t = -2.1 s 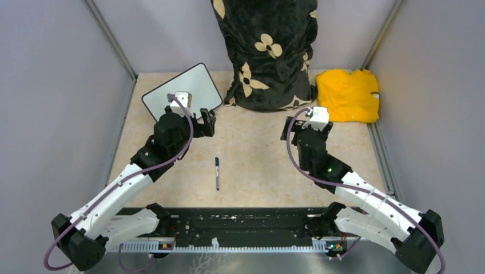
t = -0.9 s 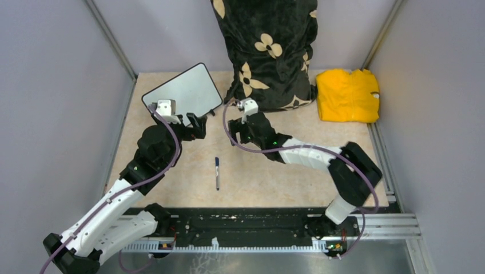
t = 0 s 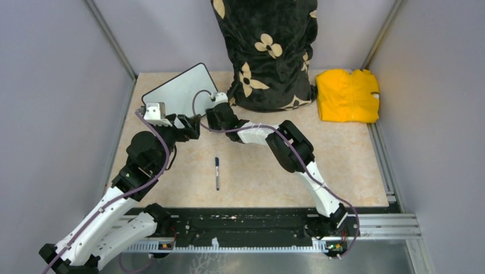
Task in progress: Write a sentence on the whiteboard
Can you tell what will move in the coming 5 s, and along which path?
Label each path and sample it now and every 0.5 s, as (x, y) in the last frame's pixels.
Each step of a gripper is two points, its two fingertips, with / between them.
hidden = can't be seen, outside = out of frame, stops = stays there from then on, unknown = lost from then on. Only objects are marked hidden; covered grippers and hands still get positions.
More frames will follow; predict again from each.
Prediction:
black-framed whiteboard: (182, 98) (182, 98) (182, 98) (184, 99) (197, 108) (223, 122) (248, 128) (253, 130) (252, 131) (254, 130) (256, 137)
robot's right gripper: (208, 123)/(220, 119) (209, 116)/(218, 114) (209, 115)/(215, 114) (211, 116)/(214, 115) (223, 131)/(226, 130) (246, 146)/(249, 145) (268, 155)/(271, 155) (268, 157)/(275, 157) (270, 156)/(275, 156) (272, 158)/(274, 158) (274, 164)/(276, 164)

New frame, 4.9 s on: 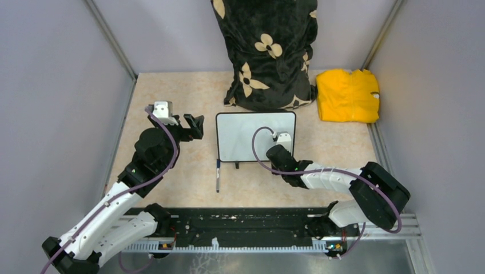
robot's left gripper: (179, 115)/(202, 116) (180, 115)/(203, 116) (180, 115)/(203, 116) (180, 115)/(203, 116) (180, 115)/(203, 116) (180, 115)/(203, 116) (179, 115)/(202, 116) (170, 115)/(193, 114) (160, 118)/(182, 113) stops
robot's right gripper: (274, 164)/(276, 163) (272, 164)/(275, 164) (271, 165)/(274, 164) (267, 168)/(274, 167) (267, 169)/(272, 169) (266, 169)/(276, 167) (229, 172)/(239, 168) (208, 174)/(217, 172) (212, 180)/(221, 177) (213, 181)/(220, 179) (217, 182)/(219, 181)

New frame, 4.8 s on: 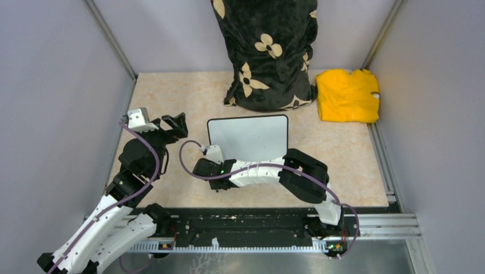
white marker pen: (217, 176) (225, 181) (247, 189) (247, 191) (247, 192) (247, 192) (247, 192) (247, 191) (247, 189) (247, 186) (248, 179)
robot's left gripper: (160, 118)/(183, 113) (160, 118)/(183, 113) (164, 118)/(187, 113) (166, 118)/(189, 114) (166, 118)/(189, 114) (167, 118)/(190, 114) (167, 118)/(190, 114) (167, 118)/(190, 114) (169, 118)/(191, 115) (185, 117)/(206, 120) (223, 130)/(232, 144)
robot's right gripper: (215, 182)/(219, 181) (228, 188)/(230, 187) (250, 194)/(252, 193) (250, 195)/(252, 194) (250, 197)/(253, 195) (248, 196)/(254, 192) (244, 195)/(250, 191) (243, 191)/(246, 189) (247, 192)/(248, 192) (246, 182)/(247, 181) (245, 167)/(246, 167)

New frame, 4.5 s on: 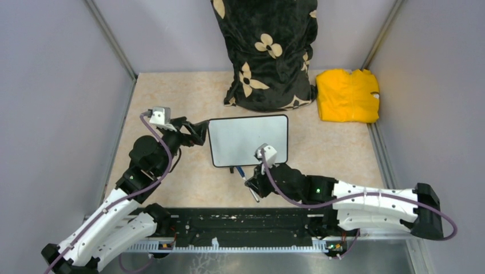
white marker pen: (249, 185) (248, 179) (247, 173) (245, 169) (242, 168) (240, 167) (235, 164) (232, 162) (231, 163) (230, 165) (229, 168)
blue marker cap: (240, 171) (241, 165) (243, 159) (242, 154) (240, 152) (237, 150) (231, 148) (226, 146) (224, 147) (221, 149) (219, 151)
robot's left gripper: (186, 117)/(207, 120) (224, 132)/(233, 145) (240, 145)/(242, 153) (244, 150)/(245, 155) (245, 152)/(246, 154) (243, 152)/(243, 152) (233, 147)/(233, 147) (228, 145)/(228, 145) (227, 146)/(227, 146) (227, 147)/(227, 147) (222, 148)/(222, 148)
robot's right gripper: (246, 182)/(247, 181) (245, 167)/(246, 166) (246, 164)/(247, 163) (244, 165)/(244, 164) (242, 164)/(243, 163) (239, 166)/(243, 162) (244, 166)/(254, 157) (233, 171)/(243, 160) (224, 164)/(232, 154) (222, 162)/(226, 158) (221, 164)/(222, 163)

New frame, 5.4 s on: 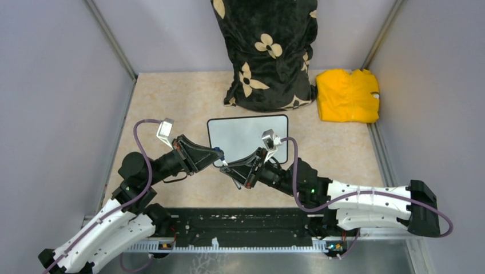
white marker pen: (229, 169) (233, 173) (248, 168) (255, 171) (261, 174) (264, 177) stops
blue marker cap: (219, 153) (210, 144) (196, 131) (193, 135) (190, 140) (189, 144) stops
robot's left gripper: (221, 150)/(221, 150) (212, 140)/(212, 140) (199, 128)/(199, 128) (186, 138)/(186, 138) (188, 141)/(188, 141) (190, 147)/(190, 147) (191, 147)/(191, 147) (190, 147)/(192, 146) (190, 147)/(193, 146) (187, 147)/(196, 144) (172, 131)/(187, 125)
robot's right gripper: (222, 166)/(222, 165) (226, 169)/(227, 168) (242, 164)/(243, 163) (264, 165)/(265, 164) (258, 171)/(259, 170) (259, 173)/(260, 172) stops

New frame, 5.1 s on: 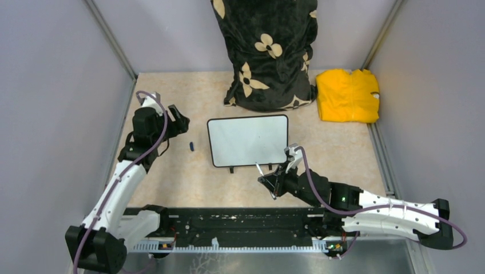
white marker pen: (266, 181) (268, 180) (262, 177) (252, 174) (243, 173) (240, 176) stops
robot's left gripper: (172, 124)/(188, 119) (190, 120)/(207, 122) (207, 125)/(219, 133) (232, 149)/(230, 167) (233, 154)/(229, 171) (232, 159)/(229, 169) (233, 163)/(231, 169) (233, 165)/(232, 169) stops
robot's right gripper: (260, 177)/(261, 176) (263, 177)/(264, 176) (257, 174)/(258, 173) (244, 166)/(245, 165) (233, 169)/(234, 167) (230, 173)/(231, 171) stops

